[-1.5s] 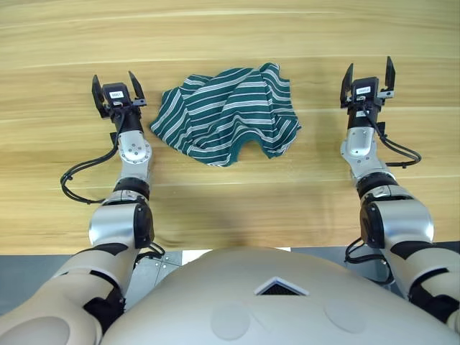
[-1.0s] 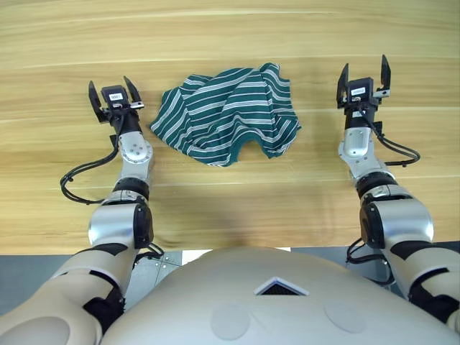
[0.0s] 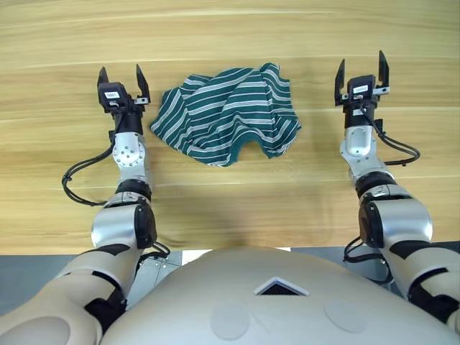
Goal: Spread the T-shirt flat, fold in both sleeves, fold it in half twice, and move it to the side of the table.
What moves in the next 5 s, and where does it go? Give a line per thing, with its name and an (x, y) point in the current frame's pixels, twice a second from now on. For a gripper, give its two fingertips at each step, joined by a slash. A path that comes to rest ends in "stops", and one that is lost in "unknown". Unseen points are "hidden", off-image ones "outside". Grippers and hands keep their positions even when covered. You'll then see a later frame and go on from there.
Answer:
green striped T-shirt: (229, 114) (229, 114) (229, 115) (229, 115) (229, 115) (230, 114) (230, 114) (236, 101) (246, 64) (247, 75) (248, 86)
left gripper: (103, 66)/(137, 64) (126, 86)/(154, 93) (148, 105)/(170, 121) (170, 124)/(187, 150) (176, 125)/(188, 144) (183, 126)/(190, 137) (189, 127)/(191, 130) (167, 93)/(172, 95) (136, 10)/(144, 11) (142, 60)/(149, 63) (147, 110)/(155, 116)
right gripper: (344, 59)/(380, 50) (332, 89)/(361, 75) (320, 120)/(341, 101) (308, 150)/(321, 126) (303, 144)/(311, 126) (297, 138)/(301, 126) (291, 132)/(290, 127) (318, 97)/(322, 93) (352, 12)/(363, 11) (336, 70)/(344, 67) (319, 128)/(326, 122)

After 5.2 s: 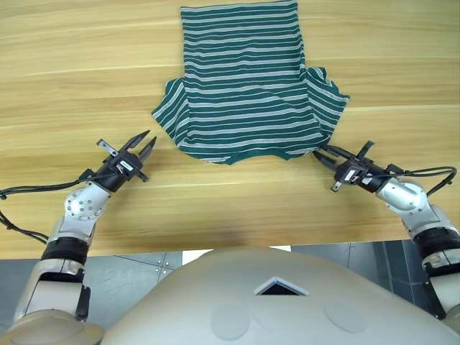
green striped T-shirt: (248, 90) (251, 88) (253, 97) (253, 111) (252, 111) (252, 111) (252, 111) (252, 111) (253, 111) (254, 108) (256, 107)
left gripper: (149, 130)/(157, 137) (145, 110)/(157, 119) (129, 102)/(144, 111) (109, 117)/(124, 125) (117, 129)/(128, 138) (134, 127)/(142, 136) (151, 125)/(155, 133) (163, 122)/(165, 129) (169, 119)/(170, 123) (180, 107)/(182, 110) (200, 111)/(203, 121)
right gripper: (313, 151)/(318, 144) (270, 137)/(275, 125) (243, 145)/(246, 131) (262, 131)/(273, 116) (300, 74)/(323, 55) (308, 75)/(331, 58) (316, 76)/(338, 60) (320, 78)/(341, 63) (319, 82)/(340, 67) (317, 85)/(337, 70) (312, 87)/(332, 73)

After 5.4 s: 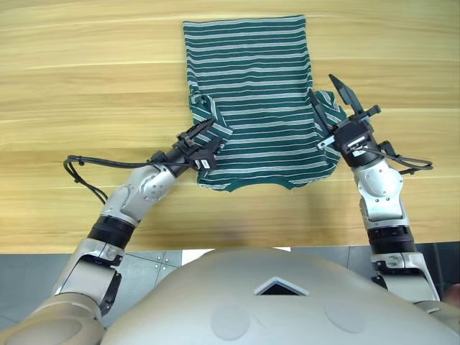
green striped T-shirt: (257, 107) (248, 116) stops
left gripper: (215, 119)/(221, 137) (193, 114)/(209, 145) (188, 93)/(211, 127) (186, 96)/(207, 128) (187, 96)/(208, 128) (190, 99)/(211, 129) (194, 103)/(213, 134) (194, 109)/(212, 138) (196, 109)/(214, 139) stops
right gripper: (309, 88)/(329, 74) (362, 117)/(373, 105) (336, 139)/(342, 127) (337, 150)/(342, 137) (334, 146)/(338, 134) (344, 133)/(347, 123) (346, 121)/(348, 116) (351, 147)/(356, 137) (343, 132)/(349, 121) (341, 123)/(345, 115) (348, 132)/(353, 121)

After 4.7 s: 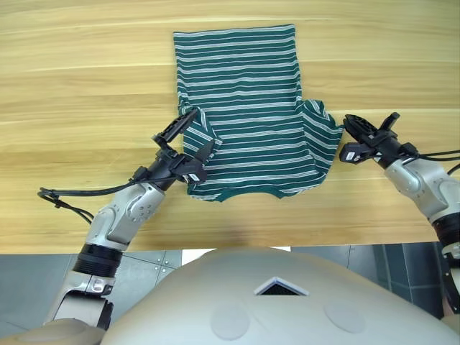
left gripper: (197, 109)/(214, 139) (198, 113)/(215, 142) (200, 114)/(216, 144) (200, 114)/(216, 144) (199, 114)/(216, 143) (199, 113)/(215, 142) (198, 113)/(214, 142) (177, 125)/(193, 154) (155, 136)/(172, 166) (158, 148)/(171, 173) (177, 160)/(185, 176)
right gripper: (343, 121)/(345, 115) (351, 139)/(358, 126) (338, 136)/(341, 120) (340, 125)/(341, 119) (329, 121)/(330, 115) (318, 117)/(320, 112) (308, 114)/(309, 109) (316, 129)/(321, 121) (325, 145)/(333, 133) (326, 157)/(334, 144) (323, 165)/(327, 155)

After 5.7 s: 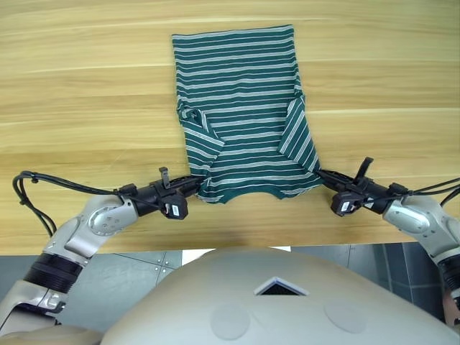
green striped T-shirt: (243, 114) (243, 135) (244, 123) (245, 91) (241, 82) (243, 73) (240, 74) (236, 75) (254, 136) stops
left gripper: (204, 178)/(203, 182) (201, 207)/(200, 211) (190, 168)/(192, 172) (175, 83)/(180, 88) (161, 61)/(166, 65) (167, 47)/(172, 51) (139, 58)/(154, 61) (111, 69)/(136, 72) (106, 53)/(134, 61) (151, 154)/(155, 175) (185, 150)/(182, 171)
right gripper: (318, 176)/(318, 170) (320, 195)/(320, 189) (321, 144)/(323, 138) (321, 47)/(325, 41) (308, 29)/(313, 24) (308, 20)/(313, 14) (252, 52)/(254, 47) (196, 85)/(195, 80) (288, 181)/(291, 158) (304, 199)/(313, 177) (270, 213)/(274, 193)

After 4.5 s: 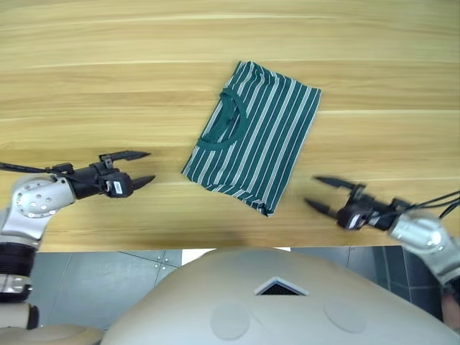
green striped T-shirt: (254, 137) (253, 137) (253, 137) (254, 138) (255, 139) (255, 134) (261, 130) (264, 139) (267, 138) (265, 122) (266, 113)
left gripper: (151, 154)/(155, 175) (185, 150)/(182, 171) (195, 152)/(189, 171) (198, 158)/(192, 178) (204, 161)/(197, 178) (201, 177)/(200, 180) (208, 164)/(206, 168) (230, 189)/(228, 194) (239, 193)/(237, 199) (219, 162)/(218, 169) (224, 128)/(224, 134)
right gripper: (304, 199)/(313, 177) (270, 213)/(274, 193) (269, 208)/(273, 190) (274, 207)/(273, 197) (275, 205)/(275, 200) (281, 196)/(280, 190) (285, 193)/(284, 188) (298, 198)/(297, 193) (311, 184)/(311, 179) (312, 157)/(313, 151) (313, 127)/(315, 120)

